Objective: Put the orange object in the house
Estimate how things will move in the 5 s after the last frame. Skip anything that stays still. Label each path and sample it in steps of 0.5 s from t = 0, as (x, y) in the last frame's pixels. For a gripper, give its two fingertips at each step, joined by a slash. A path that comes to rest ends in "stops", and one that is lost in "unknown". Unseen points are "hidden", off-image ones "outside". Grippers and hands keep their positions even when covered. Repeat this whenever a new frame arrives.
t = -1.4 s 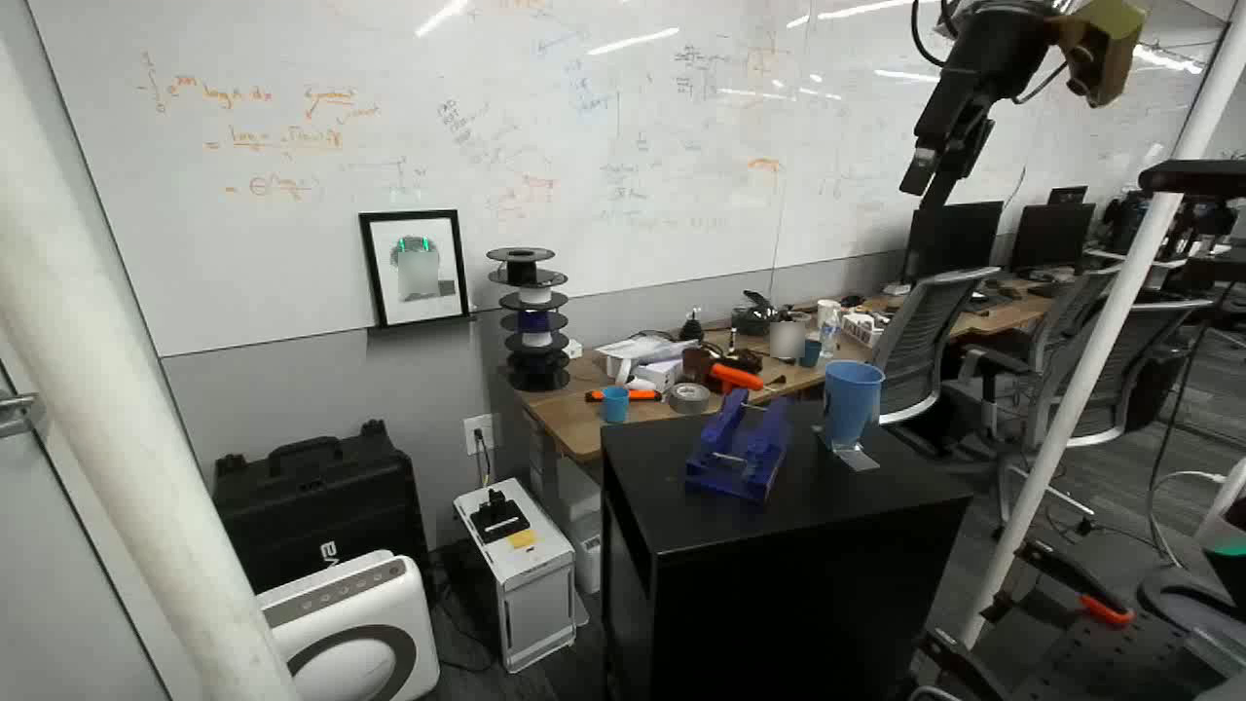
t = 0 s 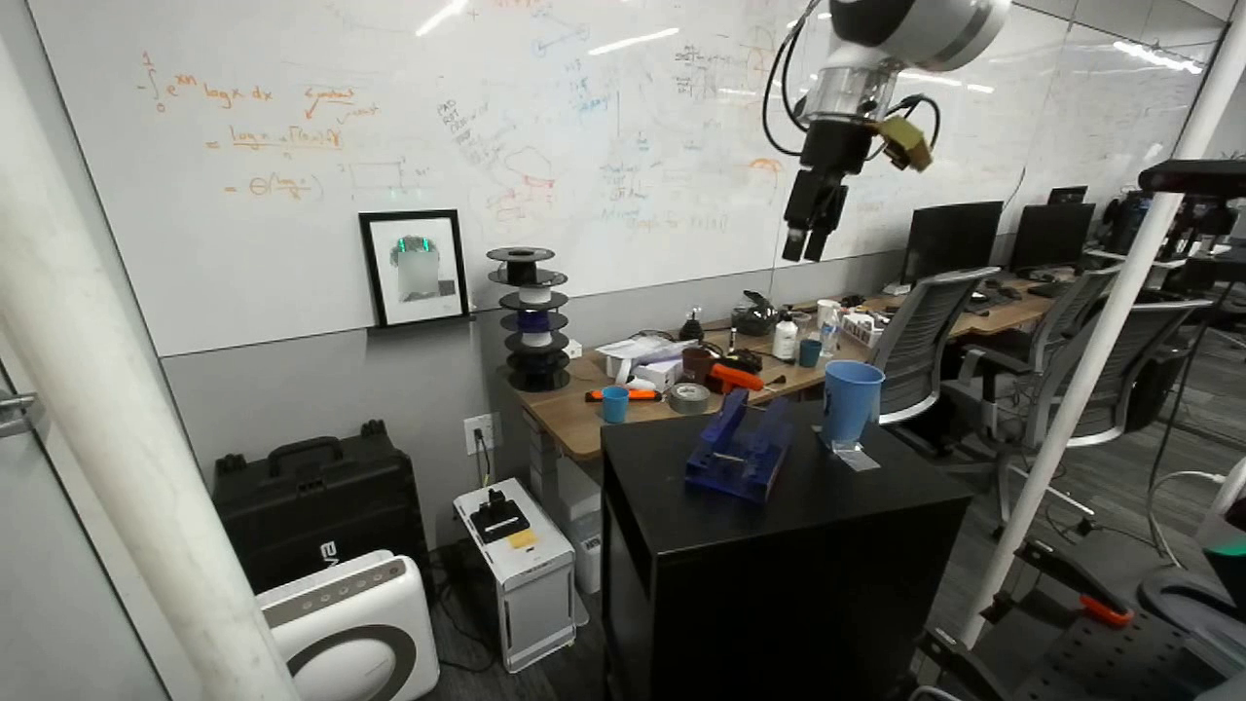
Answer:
orange T-handle hex key: (730, 393) (730, 394) (730, 395) (730, 394) (730, 376) (734, 324) (767, 274) (817, 310) (844, 333) (844, 314) (860, 291)
gripper: (807, 262)/(788, 262) (748, 321)/(729, 330) (745, 362)/(726, 377) (733, 381)/(725, 388) (728, 365)/(723, 368) (729, 311)/(724, 312) (780, 233)/(773, 235) (842, 275)/(833, 277) (850, 324)/(841, 326) (841, 291)/(831, 293) (866, 265)/(855, 267)

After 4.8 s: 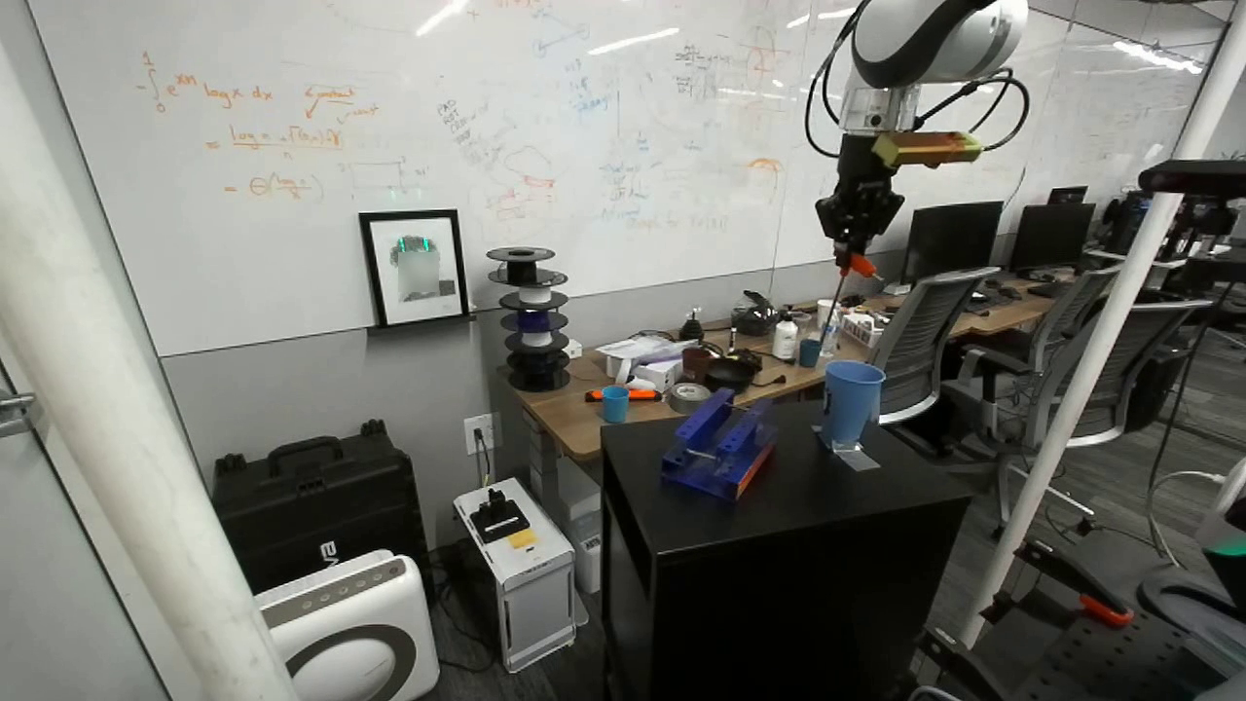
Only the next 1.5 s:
orange T-handle hex key: (847, 288) (873, 299) (875, 334) (870, 384)
gripper: (851, 266)/(841, 267) (878, 280)/(867, 282) (878, 305)/(867, 306) (875, 304)/(839, 302)

